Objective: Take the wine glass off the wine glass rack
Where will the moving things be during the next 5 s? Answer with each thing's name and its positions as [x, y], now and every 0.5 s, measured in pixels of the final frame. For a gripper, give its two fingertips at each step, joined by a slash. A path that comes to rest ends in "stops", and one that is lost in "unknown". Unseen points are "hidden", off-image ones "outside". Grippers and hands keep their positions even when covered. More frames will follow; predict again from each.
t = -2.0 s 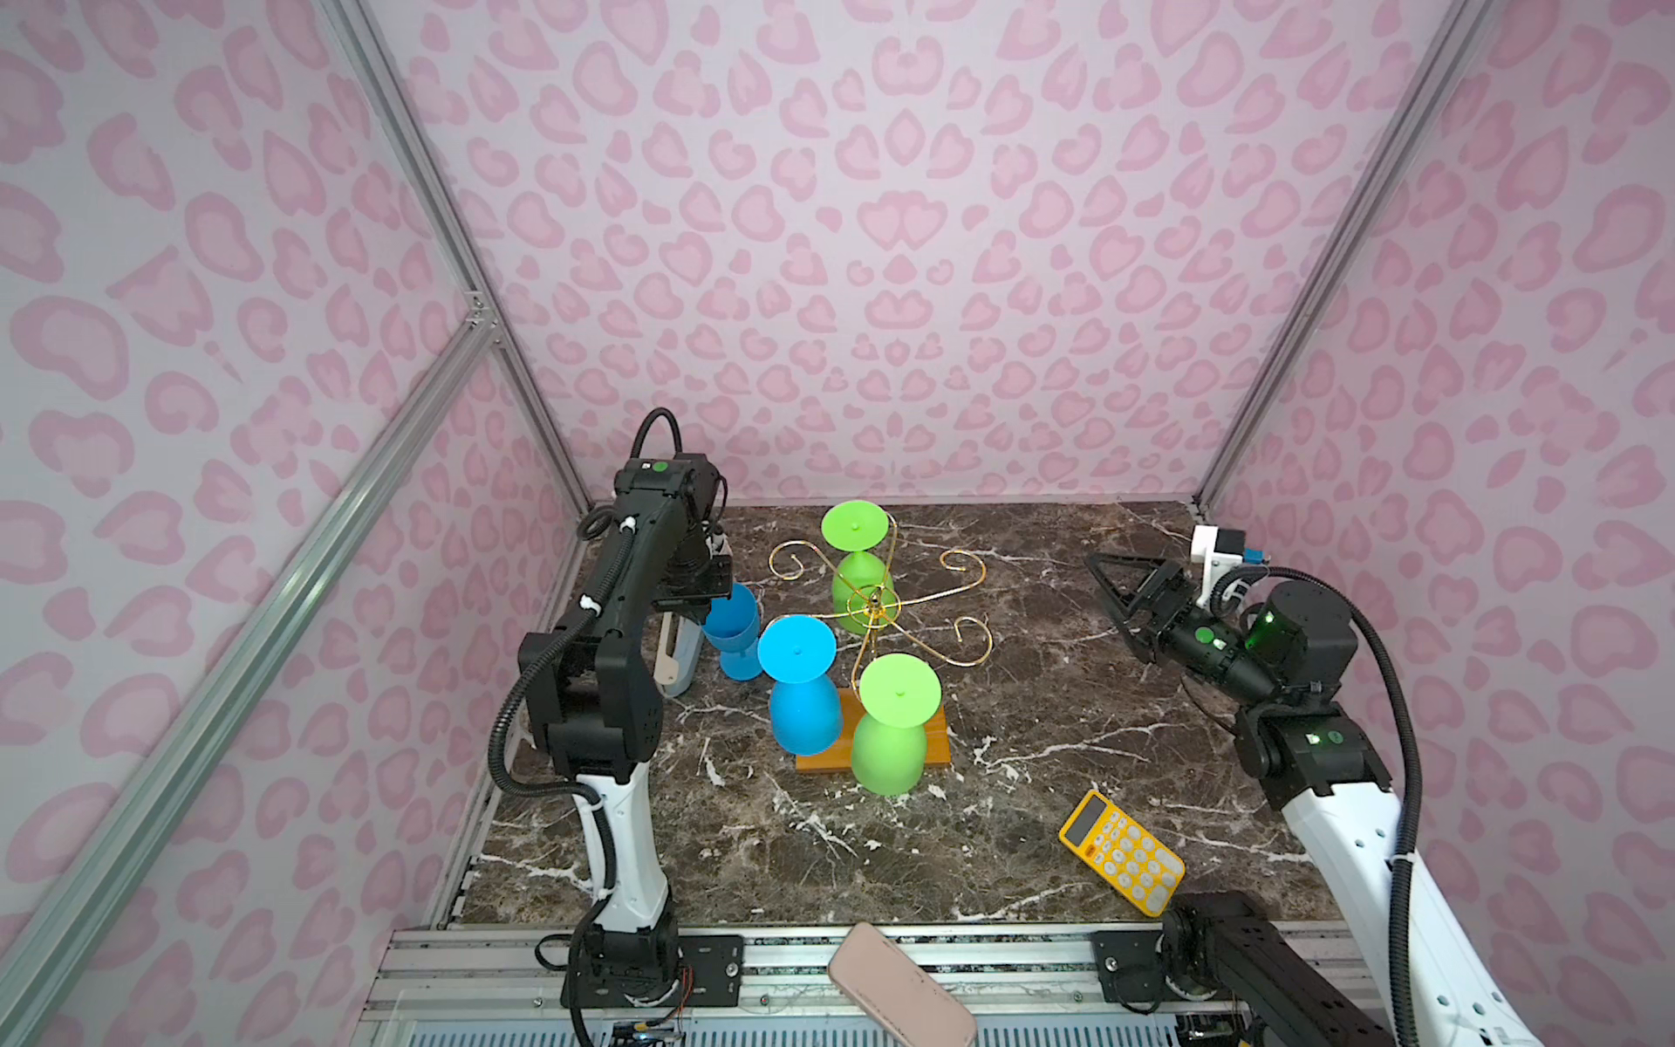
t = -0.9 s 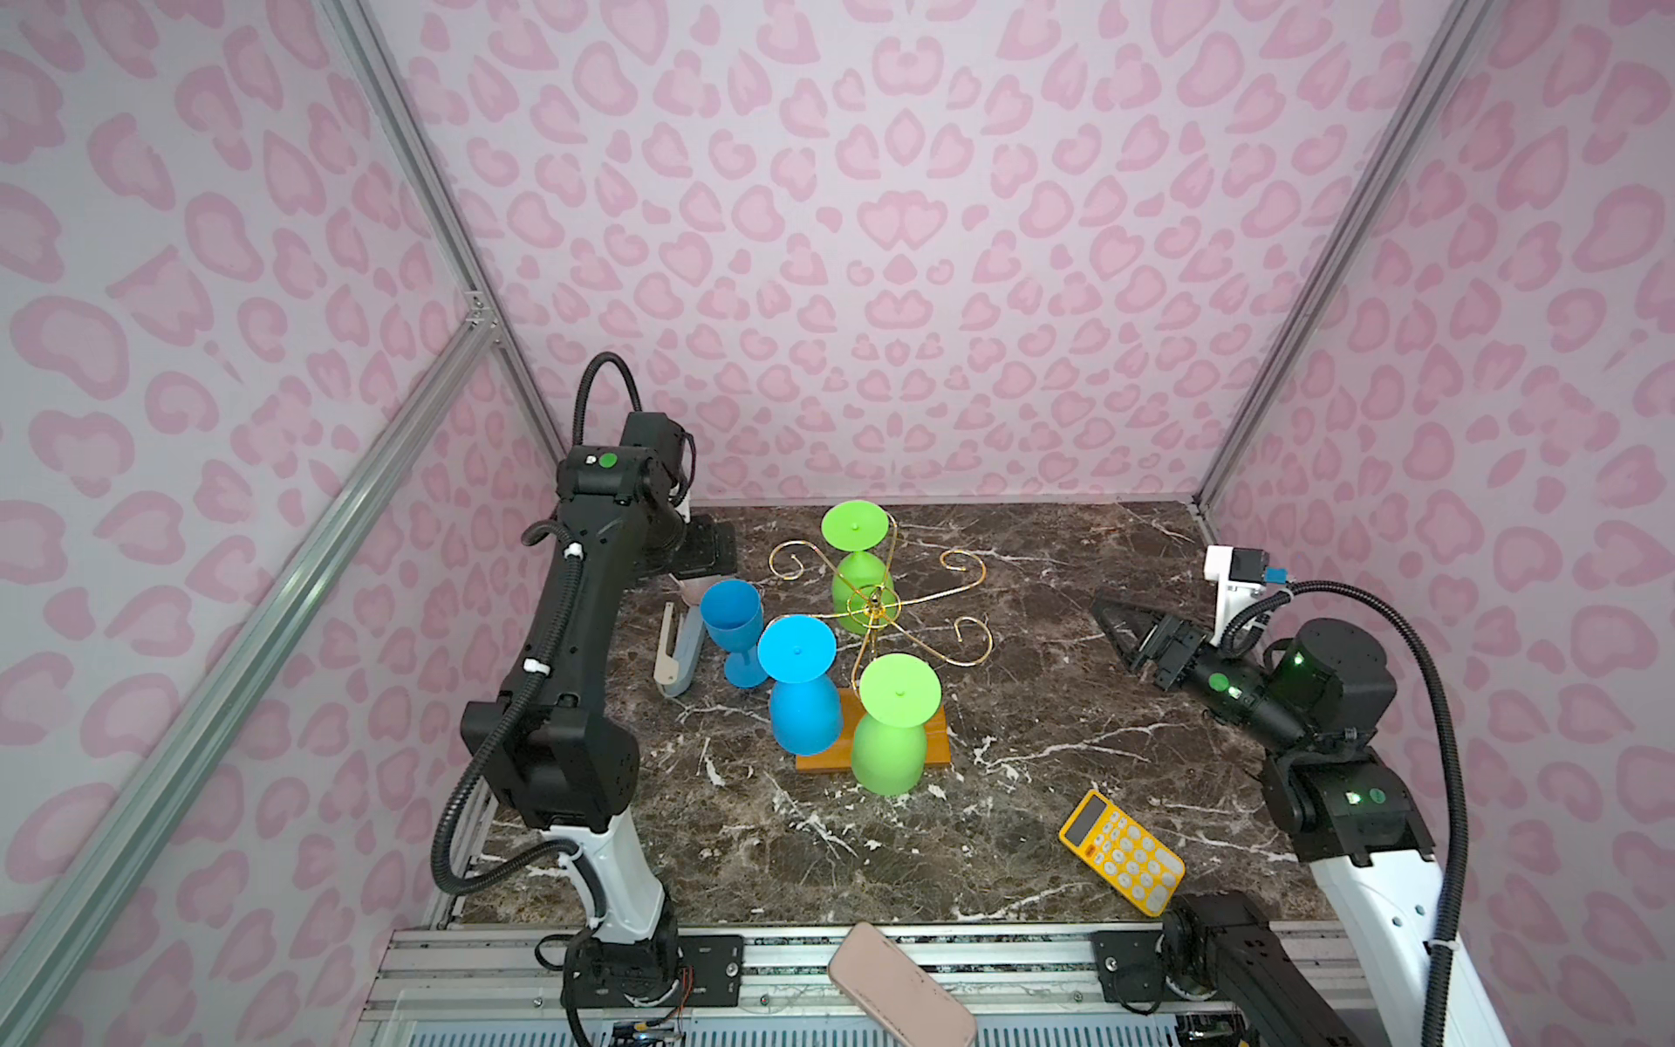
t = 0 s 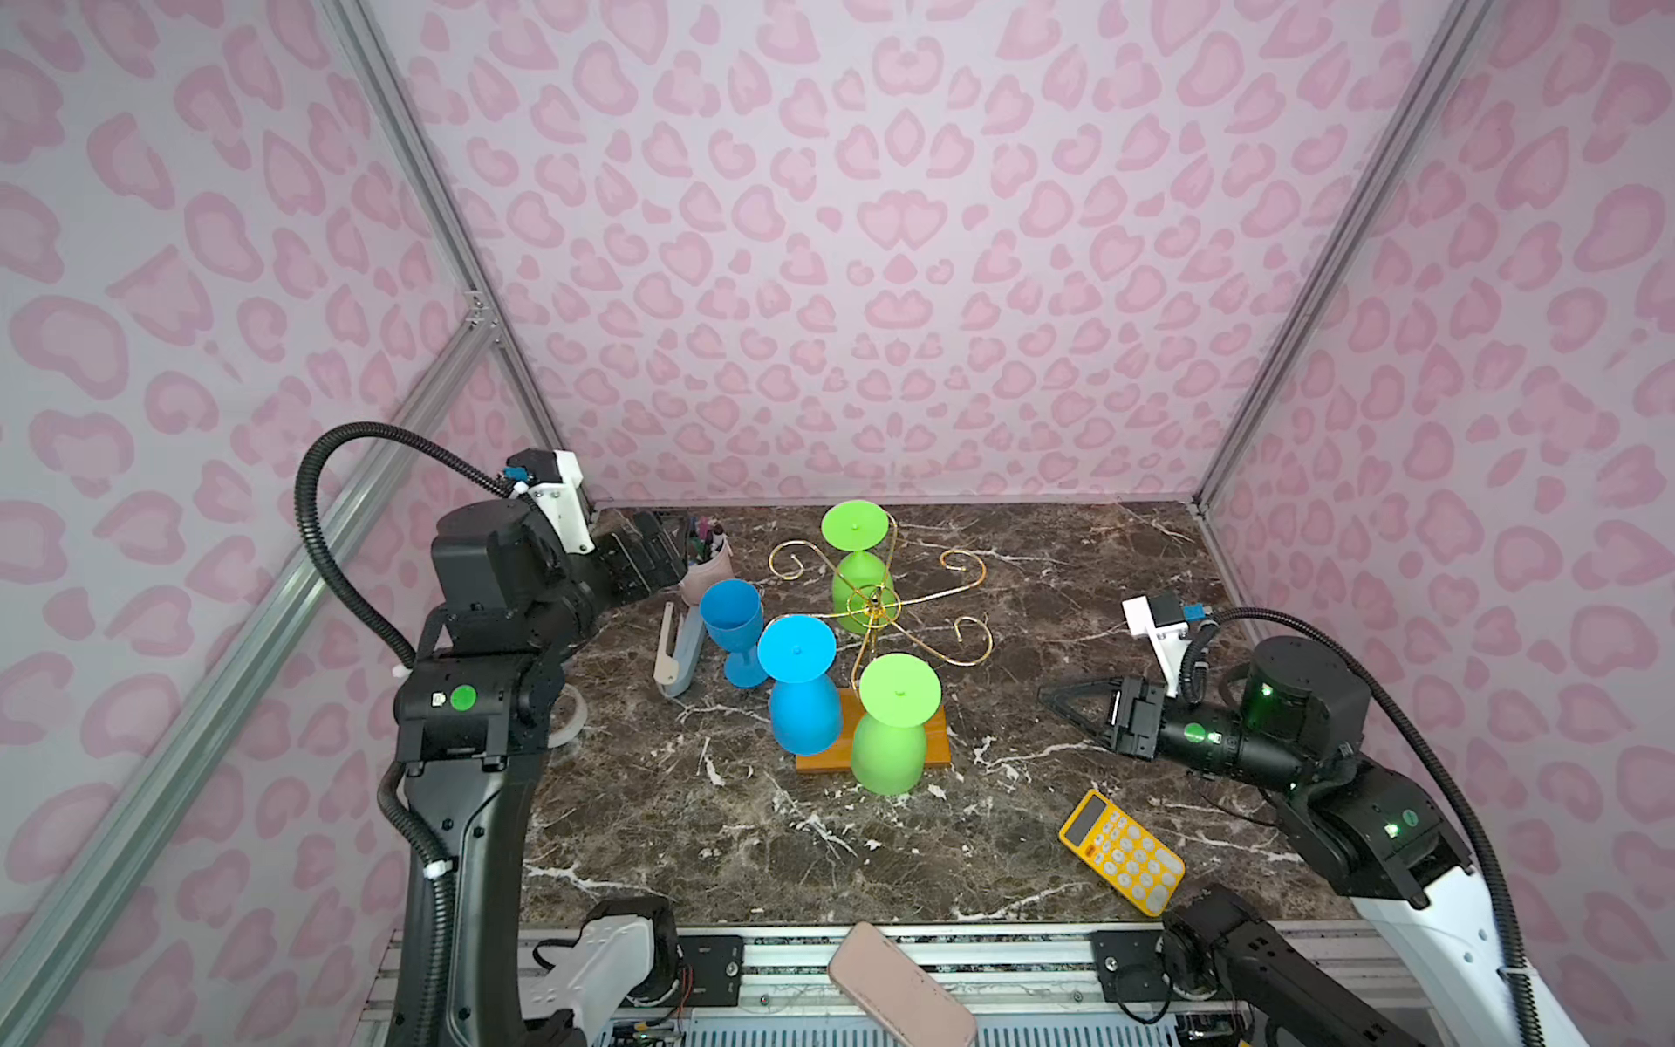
right gripper: [1042, 688]/[1042, 699] [966, 696]/[966, 707] [937, 675]/[937, 686] [933, 678]/[933, 688] [929, 681]/[929, 691] [924, 671]/[924, 682] [916, 660]/[916, 670] [920, 664]/[920, 674] [913, 677]/[913, 688] stops

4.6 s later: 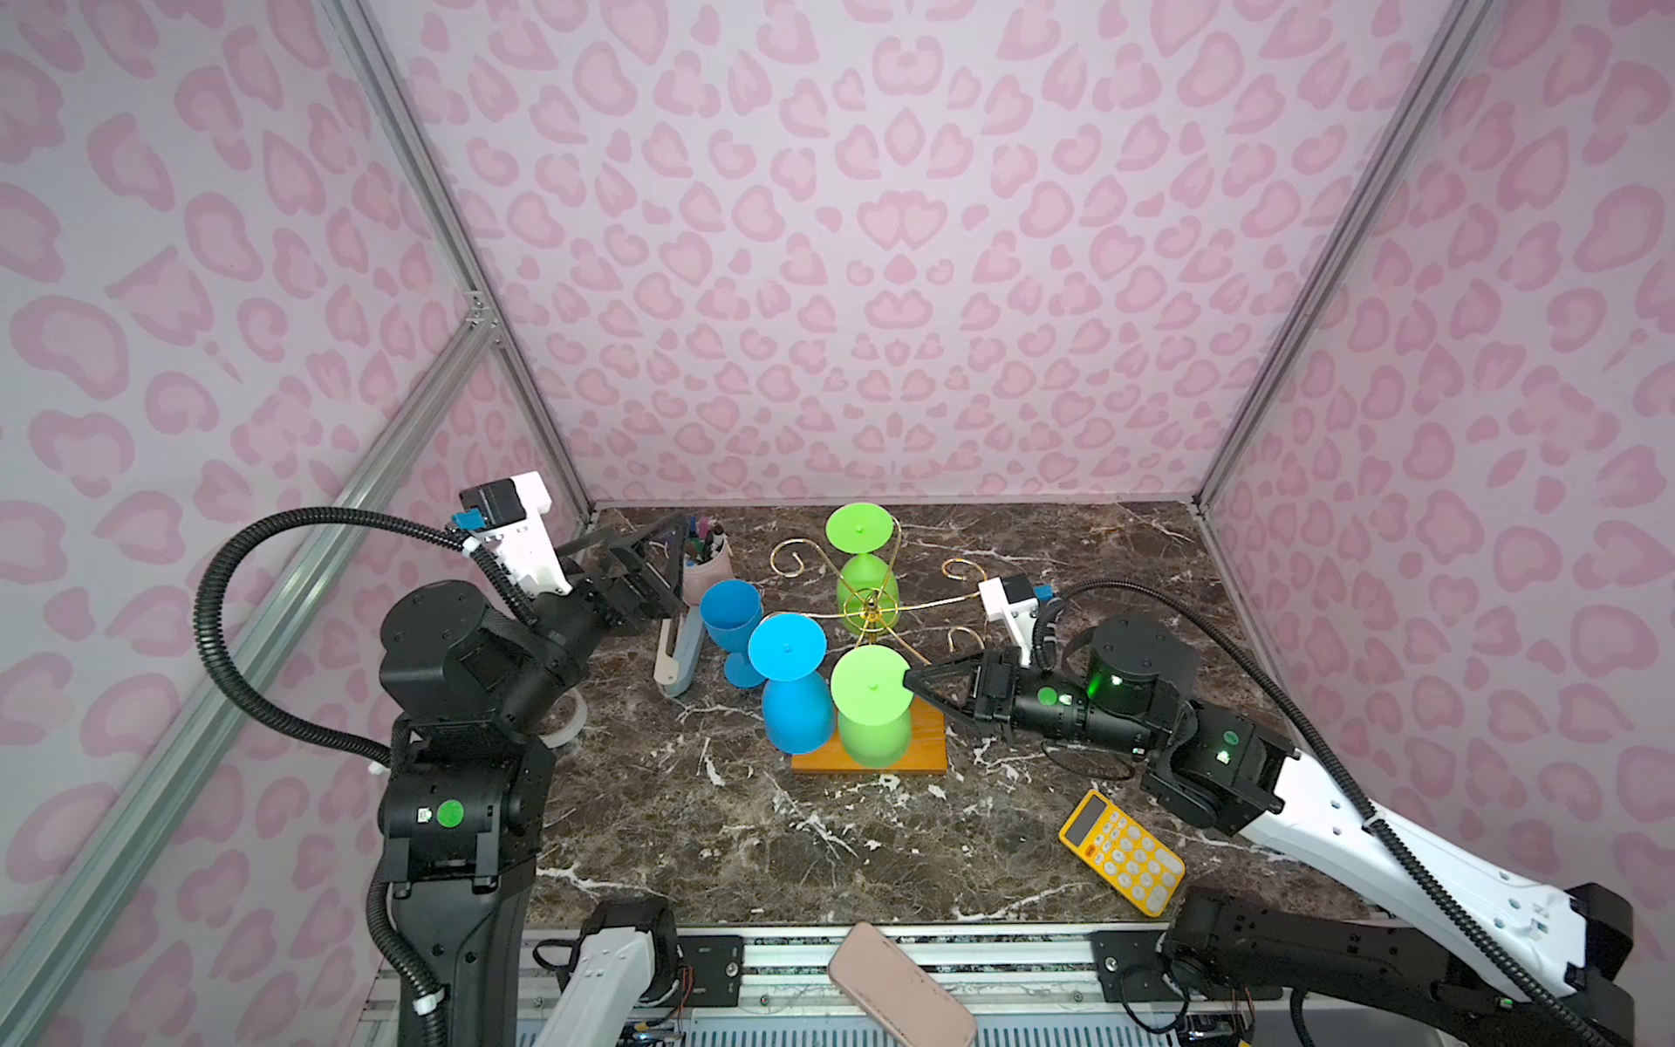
right gripper: [903, 673]/[903, 683] [900, 680]/[900, 691] [896, 688]/[896, 698] [890, 688]/[890, 698] [886, 683]/[886, 693] [885, 678]/[885, 689] [885, 675]/[885, 685] [882, 675]/[882, 686] [877, 682]/[877, 692] stops

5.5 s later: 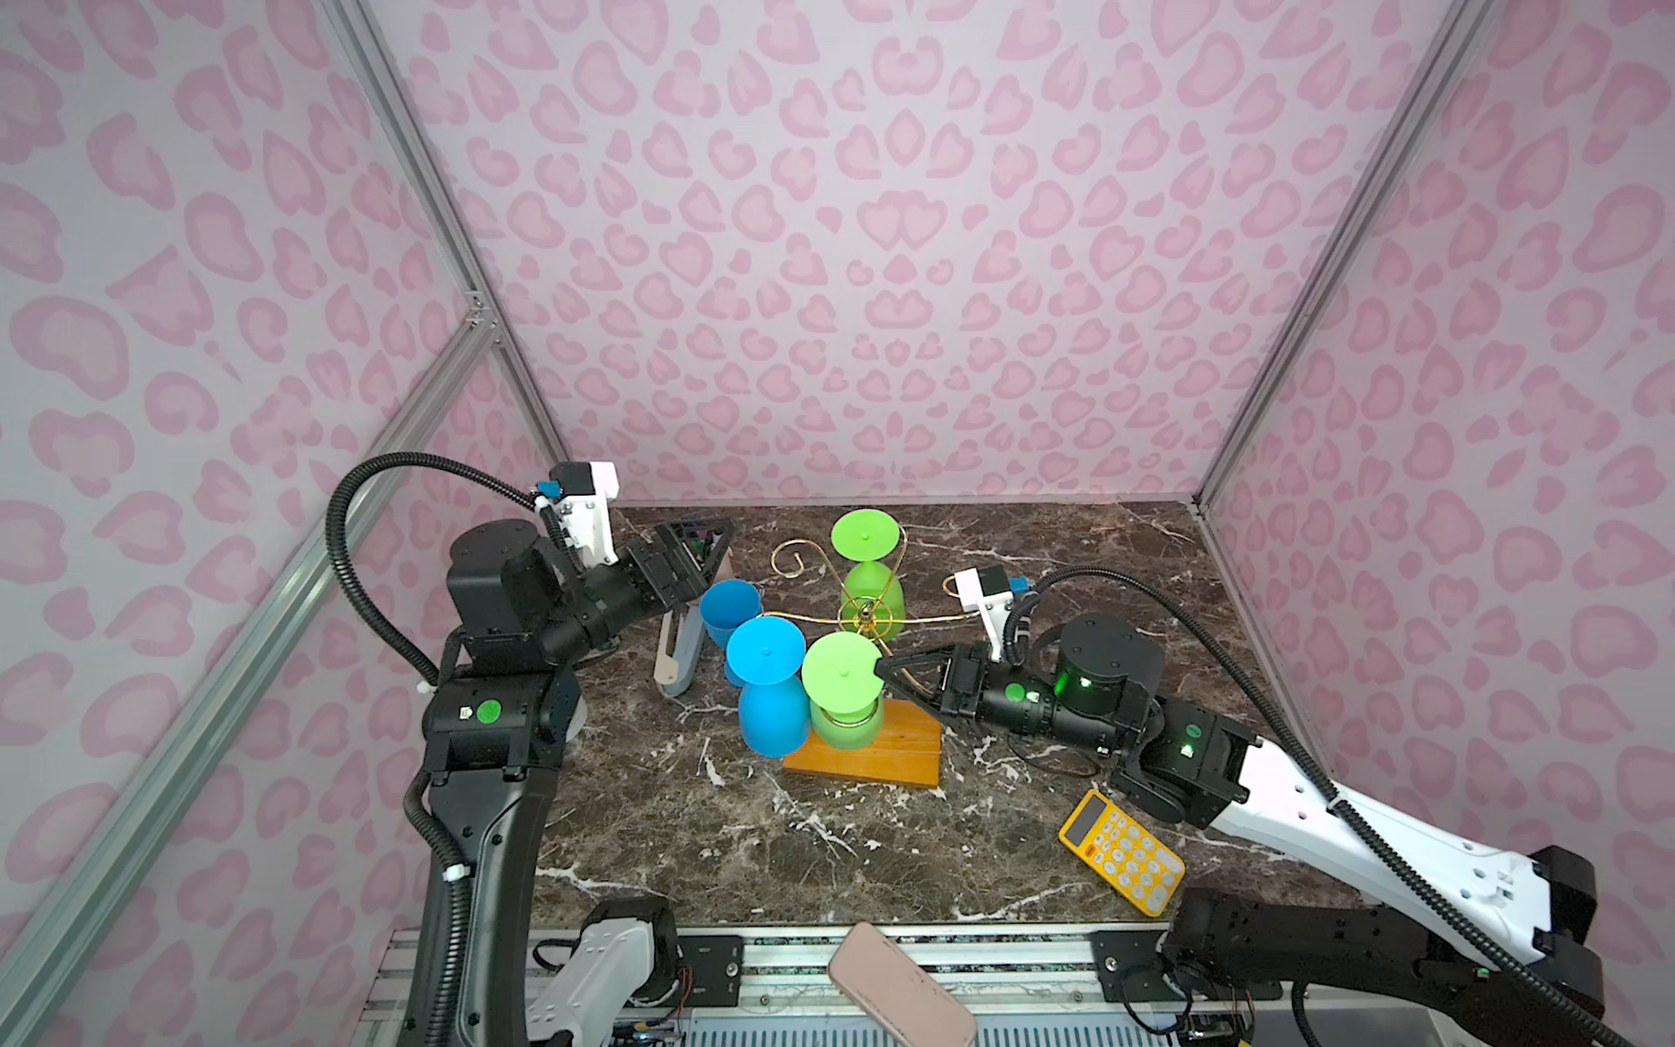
green wine glass: [845, 691] [874, 687] [911, 694] [977, 686] [1030, 634] [1030, 514] [971, 461] [915, 468] [883, 470] [871, 460] [870, 431]
left gripper: [725, 521]/[733, 534] [731, 521]/[737, 536] [730, 523]/[738, 537] [722, 514]/[730, 530] [723, 500]/[729, 517] [763, 478]/[765, 491] [832, 467]/[832, 480] [872, 472]/[872, 483] [887, 474]/[887, 484] [882, 469]/[882, 479] [875, 441]/[875, 451]
right gripper: [874, 662]/[874, 673] [905, 658]/[905, 669] [947, 665]/[947, 675] [1012, 663]/[1012, 672] [1064, 619]/[1063, 627] [1063, 507]/[1060, 517] [1001, 459]/[999, 470] [942, 462]/[942, 473] [915, 459]/[915, 470] [934, 453]/[932, 464] [986, 454]/[983, 465]

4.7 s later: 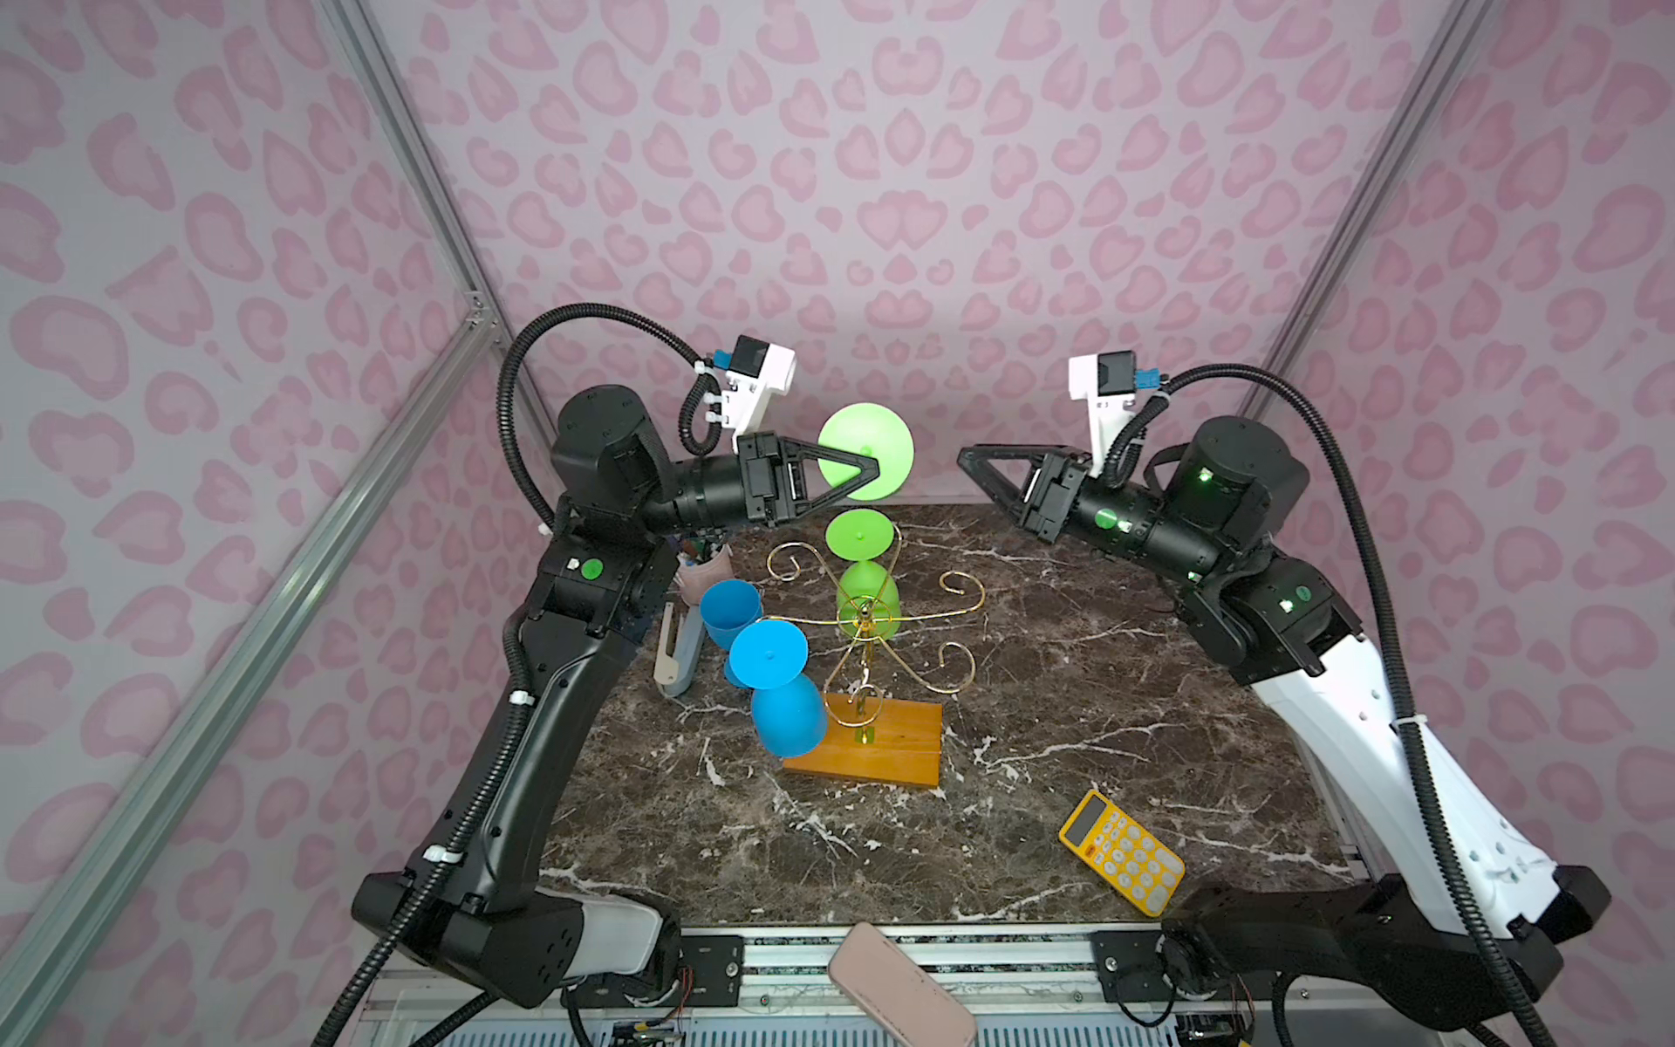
green wine glass: [866, 450] [874, 414] [879, 403] [884, 400] [880, 400] [876, 405] [875, 403] [880, 404] [891, 409] [914, 414] [938, 429]
left gripper: [877, 463]/[877, 474] [874, 421]/[874, 432] [877, 393]/[877, 403] [881, 383]/[881, 393] [877, 385]/[877, 395] [876, 387]/[876, 397] [875, 385]/[875, 395] [873, 382]/[874, 399] [861, 371]/[865, 413] [840, 390]/[845, 425] [827, 434]/[830, 446]
right gripper: [960, 450]/[958, 461] [1008, 458]/[1005, 469] [1015, 458]/[958, 518] [973, 464]/[906, 530] [941, 419]/[878, 485] [924, 390]/[862, 465] [915, 393]/[857, 458] [915, 402]/[864, 451] [923, 408]/[875, 454] [949, 423]/[906, 466] [978, 447]/[942, 488]

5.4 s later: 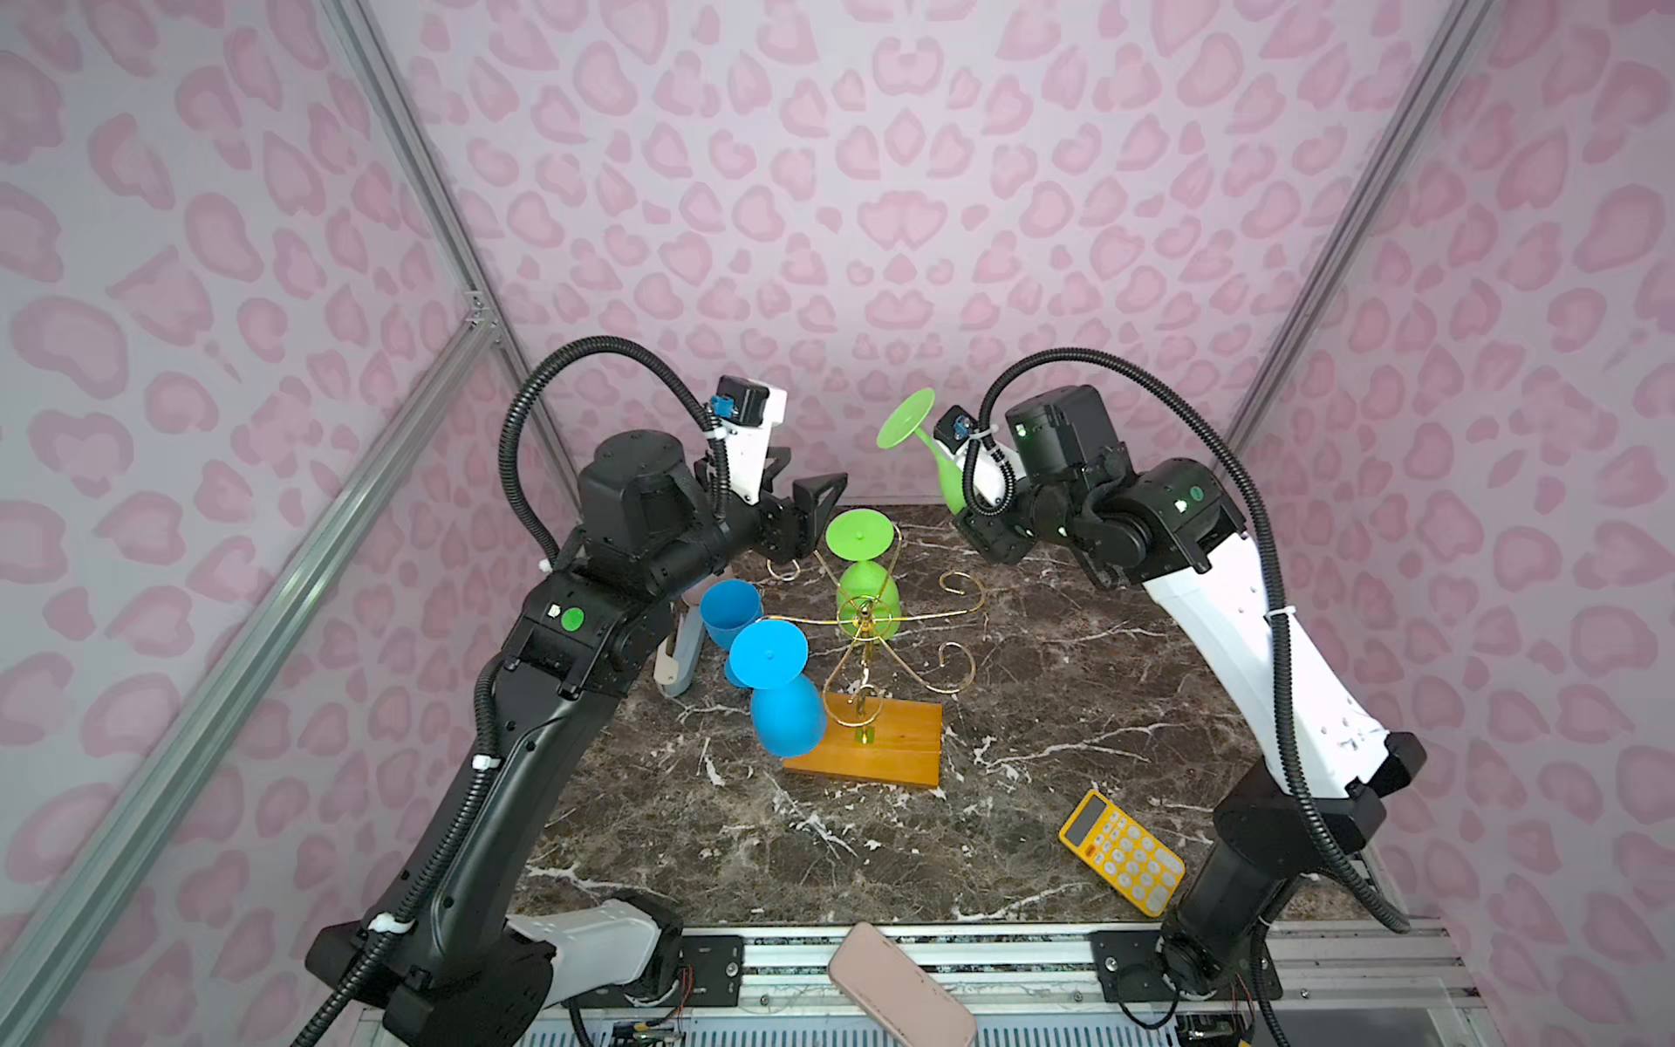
green wine glass: [942, 458] [919, 484] [913, 497] [913, 497] [908, 500] [908, 500] [933, 487] [910, 451] stops
left gripper: [843, 474]/[845, 484] [858, 497]/[866, 505] [866, 487]/[877, 503] [869, 469]/[881, 492] [858, 458]/[872, 479] [852, 454]/[863, 468] [848, 442]/[859, 453] [812, 427]/[821, 436] [810, 428]/[817, 437] [822, 435]/[827, 443] [824, 437]/[829, 445]
right gripper: [981, 474]/[947, 513] [960, 497]/[929, 539] [953, 505]/[924, 547] [953, 505]/[924, 547] [950, 508]/[921, 552] [948, 508]/[919, 559] [991, 487]/[950, 550] [1061, 456]/[1012, 497] [1041, 435]/[1005, 458] [999, 430]/[977, 448] [976, 436]/[963, 450]

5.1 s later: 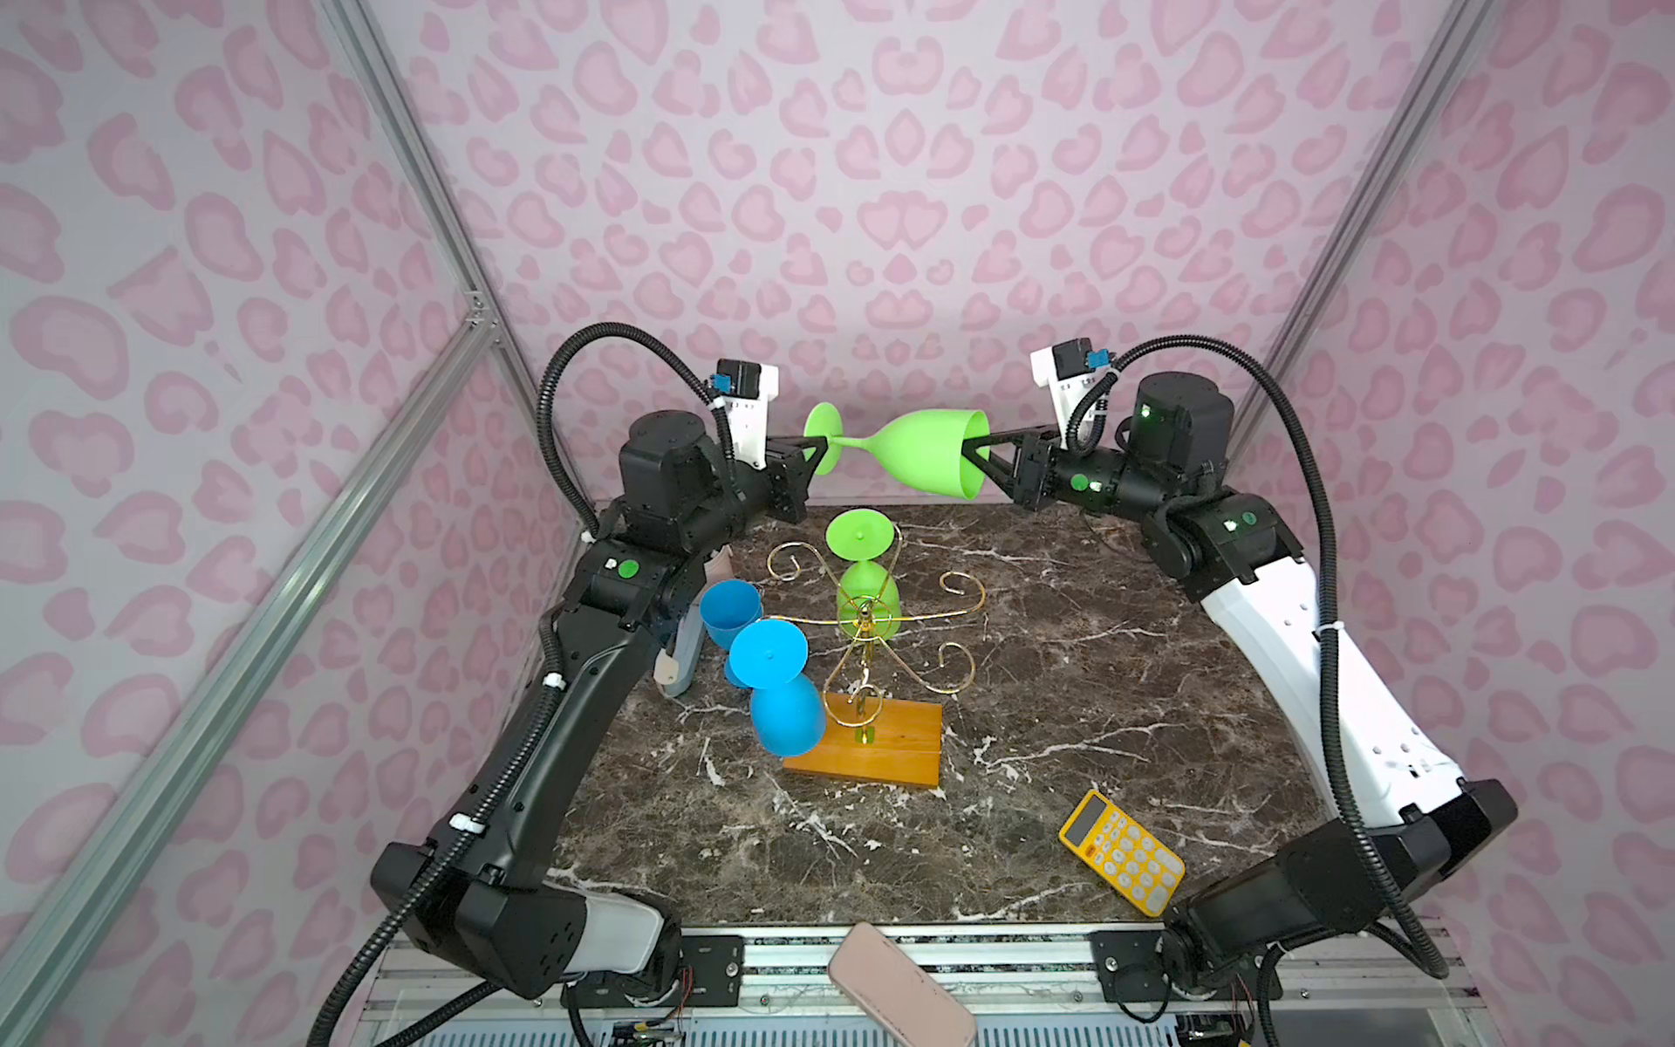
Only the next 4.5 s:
green wine glass: [913, 450] [922, 437] [990, 433] [1031, 509] [1004, 544] [976, 578] [957, 582] stops
left gripper: [824, 437]/[830, 445] [831, 435]/[838, 447] [801, 441]/[809, 452] [746, 453]/[754, 463] [720, 478]/[729, 487] [694, 503]/[704, 510] [686, 506]/[696, 514] [689, 517]/[699, 523] [704, 547]/[712, 558] [749, 657]/[756, 667]
right gripper: [971, 437]/[960, 450] [973, 428]/[969, 439] [1039, 428]/[1036, 437] [1070, 493]/[1068, 503] [1030, 521]/[1030, 533] [989, 550]/[992, 563] [969, 549]/[977, 564] [967, 528]/[981, 549] [997, 487]/[992, 505] [1021, 471]/[1018, 484]

